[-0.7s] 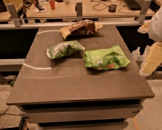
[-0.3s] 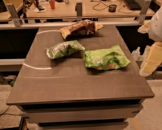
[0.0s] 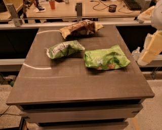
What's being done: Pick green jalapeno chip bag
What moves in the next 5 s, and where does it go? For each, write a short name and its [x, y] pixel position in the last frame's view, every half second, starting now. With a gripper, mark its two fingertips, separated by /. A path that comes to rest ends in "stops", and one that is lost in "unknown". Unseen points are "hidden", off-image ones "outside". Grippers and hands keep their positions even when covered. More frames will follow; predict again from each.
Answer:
robot gripper: [141, 63]/[139, 18] [129, 45]/[131, 4] [114, 37]/[120, 0] [101, 36]/[110, 0] [94, 41]/[105, 1] [93, 39]/[105, 1] [89, 42]/[100, 5] [84, 47]/[94, 11] [79, 51]/[88, 17] [75, 54]/[83, 22] [72, 57]/[79, 27]

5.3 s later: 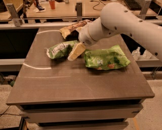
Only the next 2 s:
green jalapeno chip bag: [65, 50] [65, 50] [65, 50] [63, 47] [60, 40]
robot gripper: [70, 59]/[77, 29] [69, 55]/[73, 35] [70, 49]/[71, 42] [69, 44]/[71, 39] [68, 37]/[70, 32]

